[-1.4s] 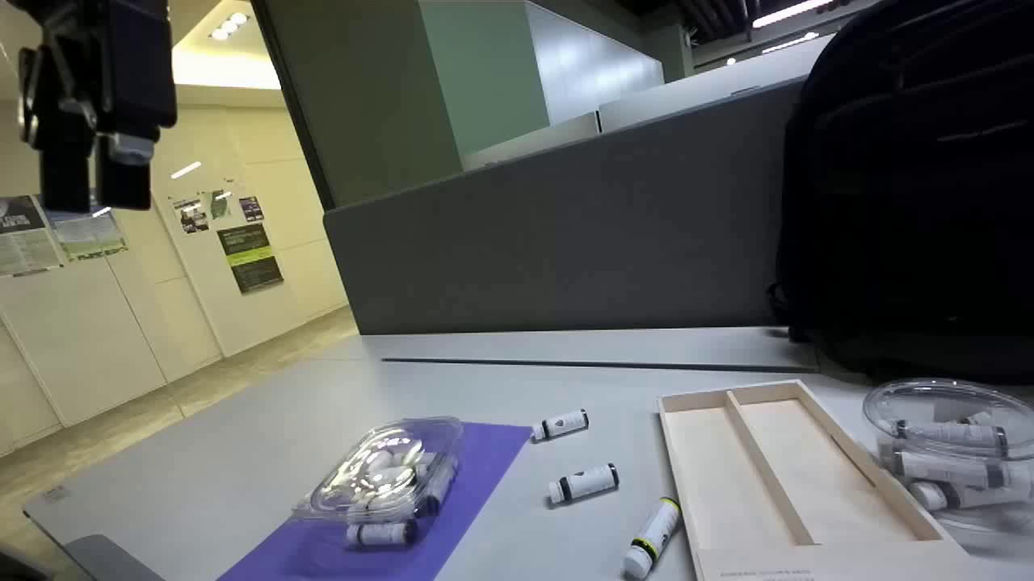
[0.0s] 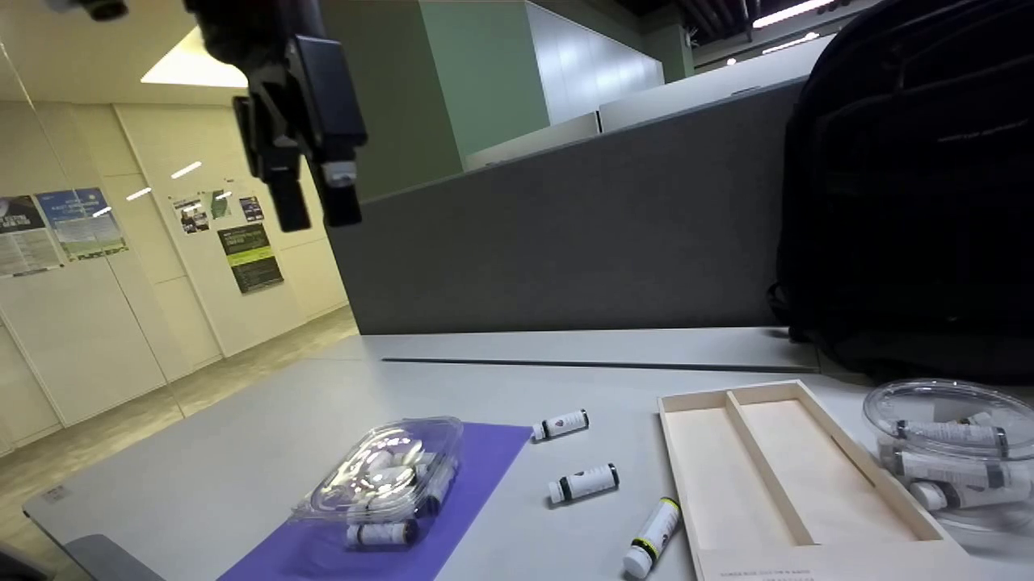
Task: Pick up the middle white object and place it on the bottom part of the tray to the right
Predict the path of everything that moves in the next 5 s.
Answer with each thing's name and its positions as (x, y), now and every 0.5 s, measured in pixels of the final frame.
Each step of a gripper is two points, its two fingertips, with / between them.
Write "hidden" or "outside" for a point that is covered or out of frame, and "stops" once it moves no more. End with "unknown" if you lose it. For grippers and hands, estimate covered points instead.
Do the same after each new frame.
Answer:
small white bottle: (583, 484) (583, 484) (583, 484) (583, 484) (583, 484) (583, 484) (583, 484) (583, 484) (584, 483) (590, 476) (639, 429)
gripper: (344, 223)/(297, 228) (478, 348)/(434, 326) (499, 358)/(466, 328) (601, 417)/(581, 374) (579, 457)/(582, 417) (566, 481)/(572, 438) (566, 481)/(570, 438) (572, 511)/(571, 461) (596, 502)/(595, 471) (601, 485)/(600, 468) (657, 432)/(658, 414)

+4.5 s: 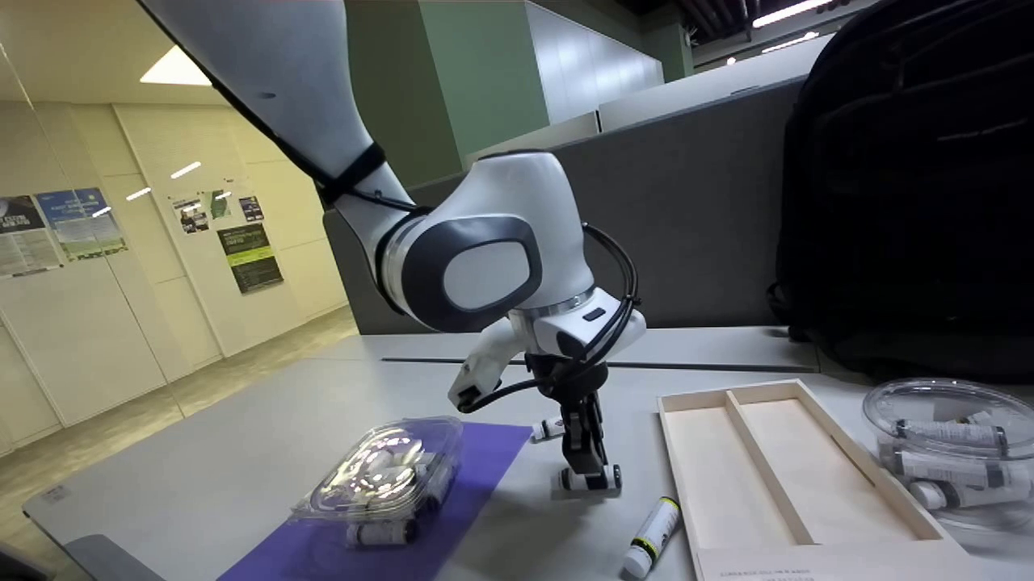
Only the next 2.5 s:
small white bottle: (586, 479) (635, 429) (704, 424) (710, 439) (716, 454) (721, 466)
gripper: (600, 486)/(600, 470) (651, 435)/(651, 418) (724, 438)/(725, 417) (719, 449)/(723, 431) (731, 460)/(739, 427) (722, 444)/(735, 390)

